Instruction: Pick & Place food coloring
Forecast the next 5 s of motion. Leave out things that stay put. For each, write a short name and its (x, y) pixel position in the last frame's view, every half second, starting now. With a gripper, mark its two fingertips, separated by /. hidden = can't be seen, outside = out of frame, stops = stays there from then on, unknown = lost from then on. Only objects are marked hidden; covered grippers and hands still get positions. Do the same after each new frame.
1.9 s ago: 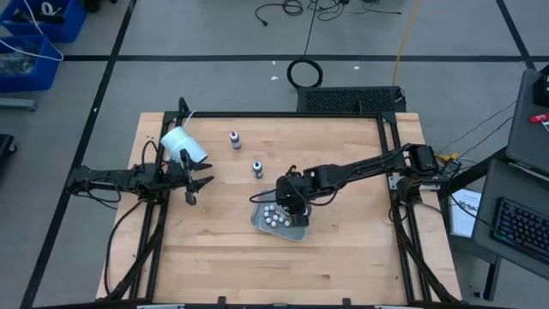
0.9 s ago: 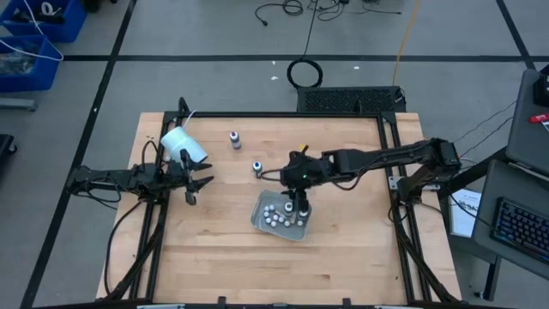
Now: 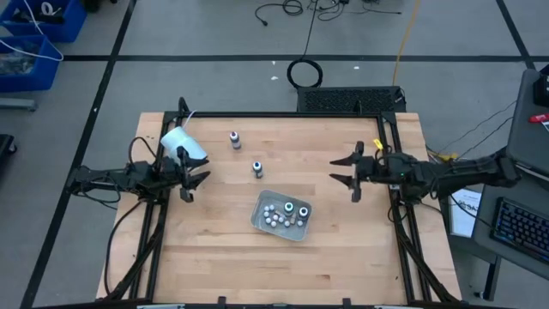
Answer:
white-capped red food coloring bottle: (235, 140) (235, 140) (235, 140) (235, 140) hidden hidden (240, 139) (250, 175) (267, 196) (276, 198) (278, 200)
robot's left gripper: (210, 161)/(211, 172) (210, 161)/(212, 172) (215, 140)/(222, 148) (230, 134)/(237, 140) (233, 131)/(240, 137) (230, 131)/(237, 137) (236, 134)/(240, 138) (245, 163)/(247, 170) (269, 193)/(269, 201) (274, 190)/(275, 197) (277, 196)/(278, 202)
robot's right gripper: (328, 172)/(329, 162) (340, 175)/(341, 165) stops

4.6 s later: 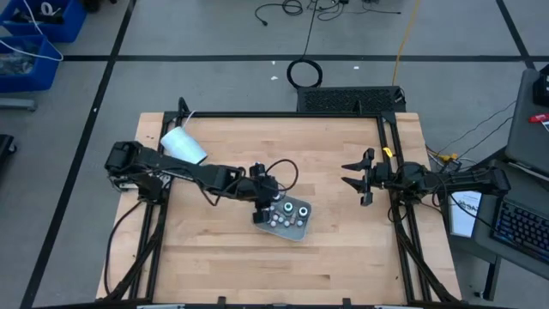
white-capped blue food coloring bottle: (257, 170) (257, 170) (257, 170) (257, 170) hidden hidden hidden hidden (256, 168) (259, 186) (264, 198)
robot's left gripper: (275, 192)/(276, 199) (277, 196)/(278, 202) (280, 197)/(280, 204) (281, 197)/(281, 207) (276, 183)/(279, 200) (252, 157)/(259, 172) (254, 156)/(261, 170) (254, 155)/(260, 169) (257, 161)/(259, 167) (256, 176)/(258, 183) (263, 193)/(264, 200)

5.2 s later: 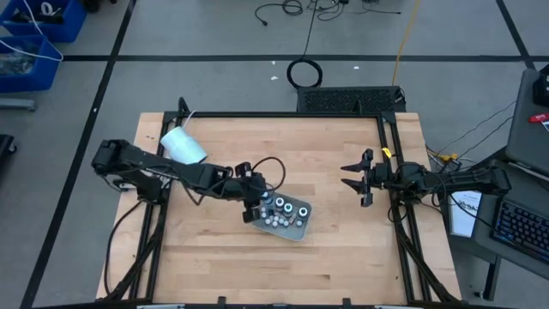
robot's left gripper: (265, 190)/(266, 196) (266, 192)/(267, 198) (267, 192)/(269, 199) (266, 187)/(270, 203) (260, 172)/(262, 191) (221, 167)/(222, 184) (213, 169)/(213, 186) (216, 175)/(215, 193) stops

